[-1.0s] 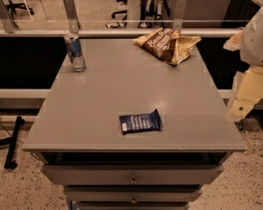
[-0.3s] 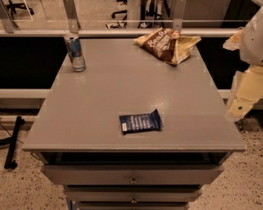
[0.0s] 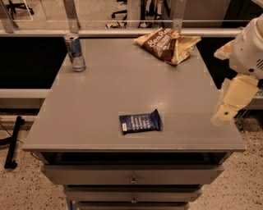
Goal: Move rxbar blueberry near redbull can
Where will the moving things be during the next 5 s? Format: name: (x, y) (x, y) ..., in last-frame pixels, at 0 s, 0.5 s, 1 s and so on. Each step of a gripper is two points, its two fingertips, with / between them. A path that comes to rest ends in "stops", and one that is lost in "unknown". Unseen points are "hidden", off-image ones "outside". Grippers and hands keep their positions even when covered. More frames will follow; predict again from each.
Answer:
dark blue rxbar blueberry bar: (141, 123) (141, 123) (141, 123) (141, 123) (141, 123) (140, 123) (139, 124) (138, 121) (138, 117) (141, 103) (139, 100)
robot gripper: (215, 122)/(215, 55) (191, 130)/(195, 71) (173, 139)/(180, 84) (161, 144)/(169, 89) (154, 145)/(162, 96) (150, 141)/(157, 105) (148, 128)/(153, 111) (148, 124)/(151, 112) (150, 114)/(152, 109) (151, 99)/(153, 95) (150, 96)/(151, 92)

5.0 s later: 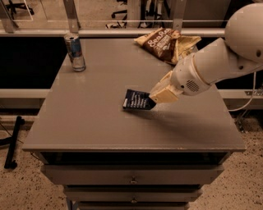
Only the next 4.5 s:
dark blue rxbar blueberry bar: (139, 100) (131, 88) (121, 80) (109, 74) (102, 72) (97, 71) (96, 71) (94, 71) stops
robot gripper: (150, 96)/(151, 92) (140, 83)/(142, 79) (129, 74)/(130, 70) (117, 67)/(118, 64) (110, 66)/(111, 62) (106, 66)/(107, 62) (104, 65)/(106, 62) (102, 67)/(104, 61) (99, 73)/(105, 59) (101, 79)/(111, 52)

